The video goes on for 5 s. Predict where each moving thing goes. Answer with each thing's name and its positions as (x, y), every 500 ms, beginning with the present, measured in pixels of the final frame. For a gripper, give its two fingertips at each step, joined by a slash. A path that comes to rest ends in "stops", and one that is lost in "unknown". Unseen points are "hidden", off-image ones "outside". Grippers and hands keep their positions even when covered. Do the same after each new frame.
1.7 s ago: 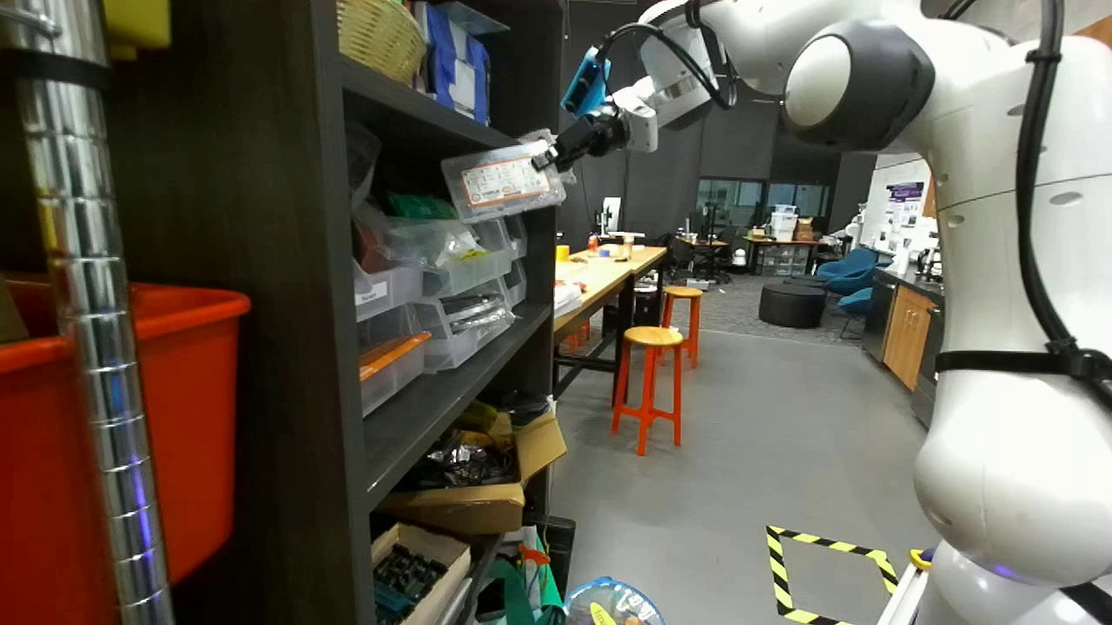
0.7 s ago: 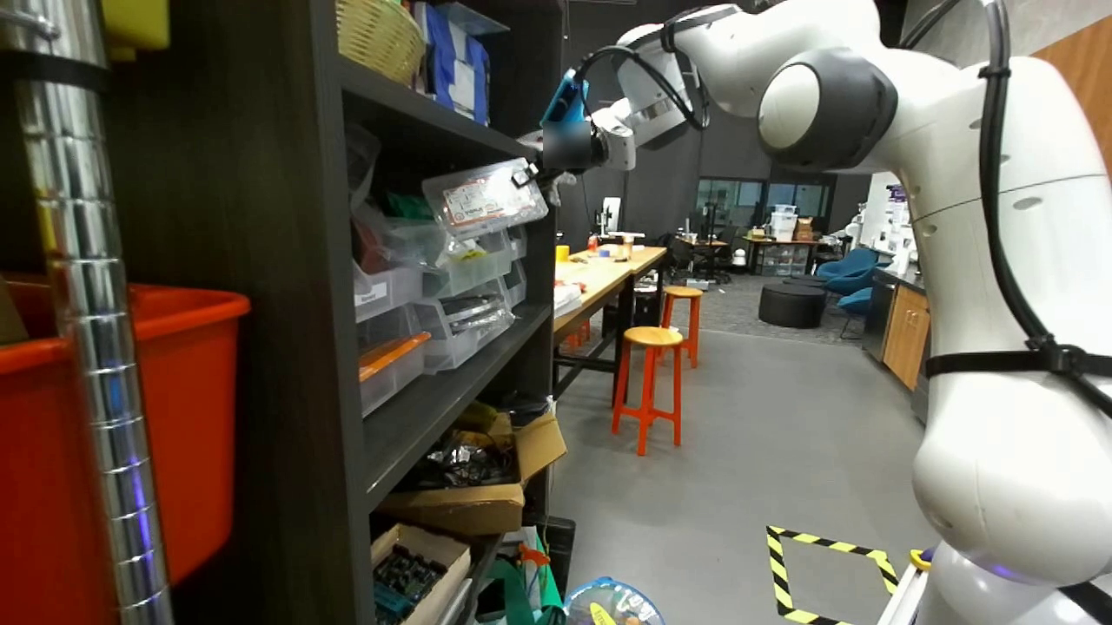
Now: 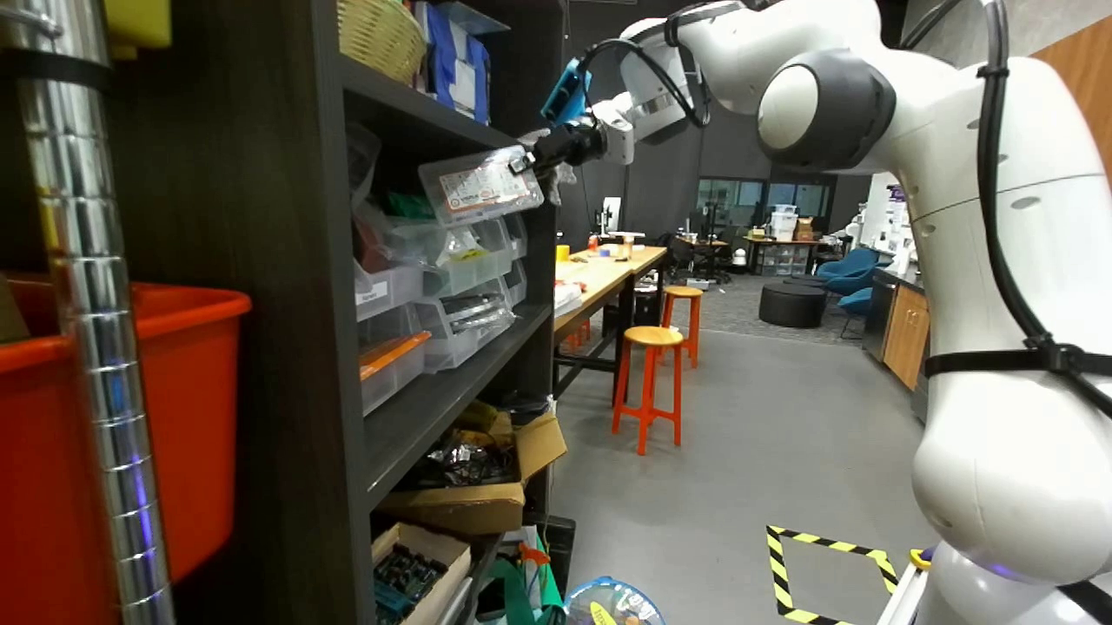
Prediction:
clear plastic lid with label: (481, 186) (479, 187) (472, 197) (461, 213) (459, 221) stops
gripper: (510, 169)/(505, 177) (508, 170)/(505, 177) (498, 180)/(495, 186) (489, 197)/(487, 201) (491, 202)/(490, 206) stops

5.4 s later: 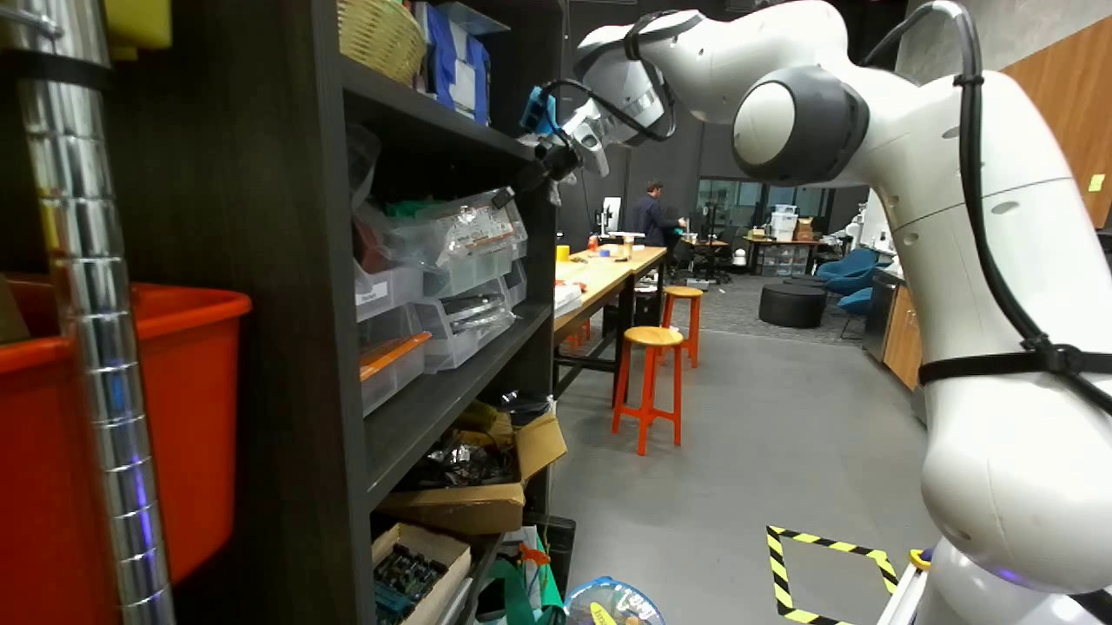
gripper: (494, 204)/(493, 209) (494, 204)/(493, 209) (494, 204)/(493, 209) (494, 204)/(493, 209) (494, 204)/(493, 209) (490, 203)/(489, 207) (482, 207)/(481, 207) (479, 220)/(477, 217) (480, 216)/(483, 211) (514, 205)/(521, 204) (564, 236)/(566, 238)

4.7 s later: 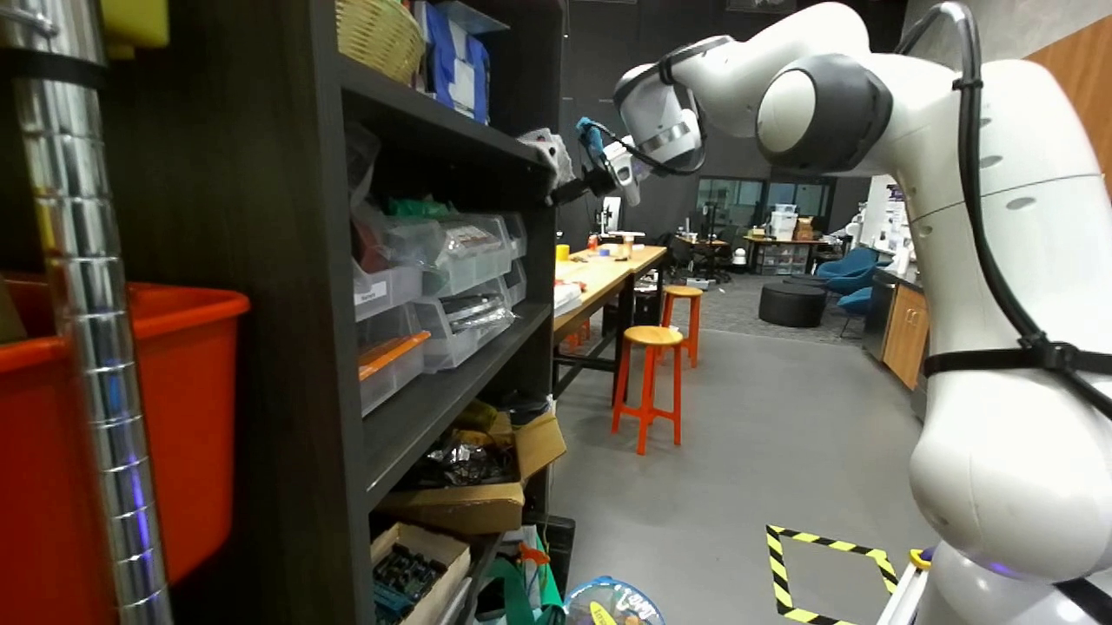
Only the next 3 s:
gripper: (534, 209)/(540, 209) (575, 252)/(577, 253) (593, 277)/(598, 275) (579, 289)/(584, 285) (583, 294)/(588, 290) (598, 337)/(604, 327) (610, 364)/(615, 354)

